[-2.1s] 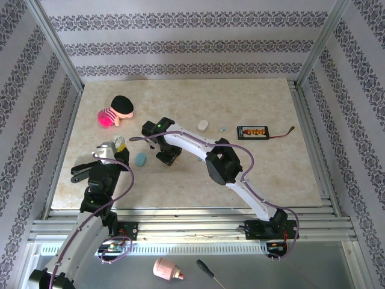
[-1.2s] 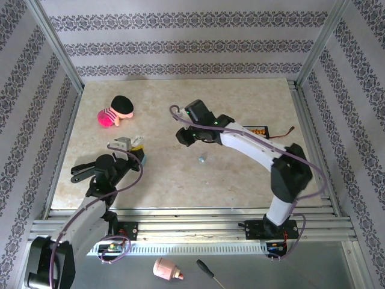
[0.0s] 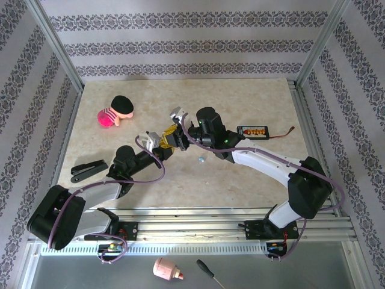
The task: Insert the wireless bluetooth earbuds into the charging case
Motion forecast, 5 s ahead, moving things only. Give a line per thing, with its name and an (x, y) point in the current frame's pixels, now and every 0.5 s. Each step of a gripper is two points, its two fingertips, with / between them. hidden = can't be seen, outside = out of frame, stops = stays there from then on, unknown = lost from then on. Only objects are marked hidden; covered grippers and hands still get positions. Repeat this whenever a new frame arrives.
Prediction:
white earbud charging case: (167, 136) (167, 135) (166, 134) (166, 133) (166, 132) (167, 132) (168, 133) (170, 133) (170, 135) (171, 141) (171, 145)
robot's right gripper: (163, 136)/(165, 133) (163, 137)/(165, 134) (162, 137)/(164, 134) (163, 140)/(165, 137) (162, 142)/(165, 136) (167, 141)/(175, 129) (166, 144)/(176, 130) (169, 138)/(179, 129) (171, 136)/(181, 126) (169, 126)/(182, 118) (174, 139)/(188, 129)

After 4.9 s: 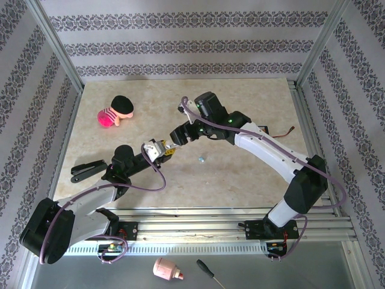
white earbud charging case: (171, 144) (173, 149) (176, 154) (178, 149) (185, 131) (179, 133) stops
robot's left gripper: (172, 144)/(174, 148) (174, 150)/(176, 154) (177, 154)/(178, 158) (174, 144)/(179, 160) (154, 135)/(171, 153) (148, 139)/(166, 153) (140, 143)/(161, 150) (132, 158)/(149, 161) (135, 160)/(145, 162) (139, 160)/(146, 162) (166, 149)/(171, 153)
robot's right gripper: (173, 136)/(186, 127) (186, 153)/(191, 136) (182, 161)/(181, 148) (182, 154)/(181, 148) (185, 134)/(188, 133) (178, 136)/(183, 136) (190, 129)/(201, 129) (192, 128)/(204, 125) (193, 129)/(205, 127) (193, 131)/(204, 129) (188, 134)/(196, 136)

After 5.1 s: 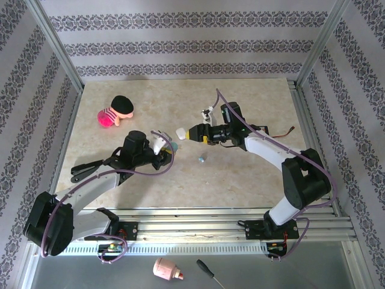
blue earbud charging case: (172, 147) (177, 149) (180, 141) (182, 132) (183, 126) (184, 126) (184, 126) (184, 126) (186, 128) (187, 132) (187, 138)
robot's left gripper: (169, 148)/(173, 153) (174, 148)/(178, 154) (172, 146)/(179, 156) (171, 136)/(183, 152) (178, 127)/(187, 141) (182, 125)/(187, 133) (183, 125)/(188, 134) (184, 124)/(189, 133) (185, 125)/(189, 132) (186, 132)/(190, 138) (187, 138)/(190, 144)
robot's right gripper: (186, 136)/(194, 139) (177, 148)/(182, 149) (178, 147)/(179, 147) (185, 130)/(186, 132) (189, 125)/(188, 128) (190, 124)/(189, 127) (190, 124)/(190, 127) (190, 124)/(190, 127) (191, 124)/(190, 127) (200, 116)/(198, 123) (208, 121)/(215, 120)

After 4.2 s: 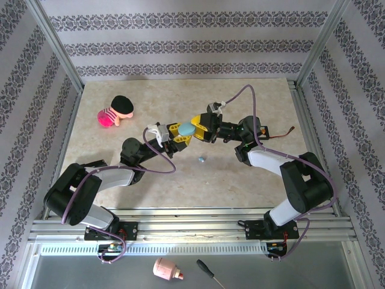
blue earbud charging case: (186, 129) (187, 135) (187, 141) (188, 146) (187, 148) stops
robot's left gripper: (187, 127)/(190, 134) (186, 134)/(189, 140) (187, 141)/(190, 148) (187, 146)/(189, 153) (187, 149)/(189, 155) (187, 148)/(188, 154) (187, 149)/(188, 156) (187, 149)/(188, 156) (186, 148)/(188, 154) (186, 151)/(188, 158) (184, 151)/(186, 157)
robot's right gripper: (192, 121)/(189, 128) (205, 117)/(206, 122) (206, 131)/(214, 124) (191, 154)/(196, 136) (189, 153)/(195, 136) (190, 149)/(196, 134) (188, 151)/(192, 134) (187, 153)/(191, 136) (187, 149)/(192, 133) (189, 141)/(196, 125) (210, 121)/(226, 110)

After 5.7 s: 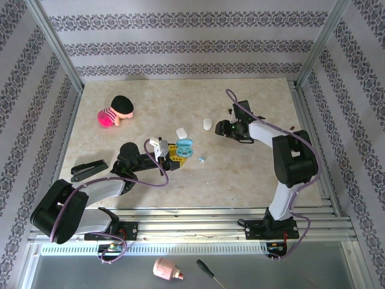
blue earbud charging case: (184, 148) (184, 148) (184, 148) (181, 149) (180, 149) (175, 148) (167, 146) stops
robot's left gripper: (184, 151)/(186, 157) (184, 151)/(185, 157) (184, 151)/(185, 157) (181, 151)/(182, 157) (180, 151)/(182, 158) (173, 151)/(176, 157) (165, 148)/(169, 153) stops
robot's right gripper: (218, 131)/(228, 134) (219, 126)/(225, 128) (221, 127)/(224, 128) (220, 138)/(222, 138) (219, 156)/(221, 156) (222, 156)/(230, 155) (221, 154)/(226, 151) (222, 158)/(226, 155) (223, 158)/(226, 156) (224, 157)/(226, 155) (220, 154)/(223, 153)

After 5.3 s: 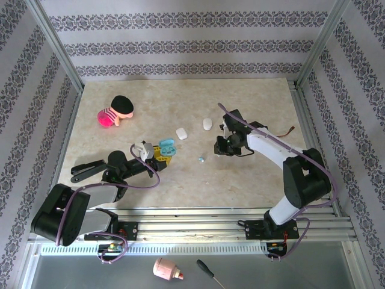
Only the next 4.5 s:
blue earbud: (218, 155) (208, 152) (183, 150) (179, 150) (176, 151) stops
robot's right gripper: (216, 152)/(219, 152) (207, 149)/(210, 149) (185, 149)/(187, 148) (178, 148)/(179, 147) (177, 148)/(179, 148) (177, 149)/(179, 148) (174, 151)/(179, 148) (196, 144)/(205, 141) (196, 152)/(206, 151) (190, 153)/(199, 152)

